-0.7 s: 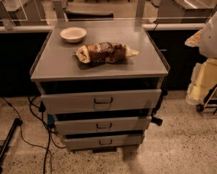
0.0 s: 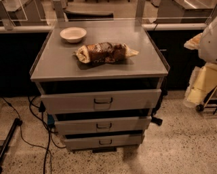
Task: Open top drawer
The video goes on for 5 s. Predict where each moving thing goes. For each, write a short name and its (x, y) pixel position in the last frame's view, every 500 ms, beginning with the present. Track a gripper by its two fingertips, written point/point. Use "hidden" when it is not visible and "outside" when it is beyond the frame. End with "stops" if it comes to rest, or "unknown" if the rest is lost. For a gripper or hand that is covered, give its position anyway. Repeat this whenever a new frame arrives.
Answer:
robot gripper: (184, 46)/(187, 105) (175, 55)/(175, 110) (165, 64)/(164, 116) (157, 72)/(155, 121) (155, 78)/(155, 125) (148, 81)/(147, 126) (141, 85)/(139, 127) (134, 85)/(133, 124) (131, 83)/(130, 121) (129, 83)/(128, 119) (127, 84)/(127, 119)

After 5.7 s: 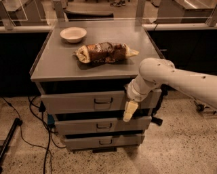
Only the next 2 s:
gray drawer with black handle: (101, 101) (101, 101) (101, 101) (101, 107) (101, 112)
robot gripper: (124, 86)/(126, 120) (123, 88)/(126, 122) (123, 89)/(129, 124) (123, 95)/(134, 130) (123, 101)/(139, 137)

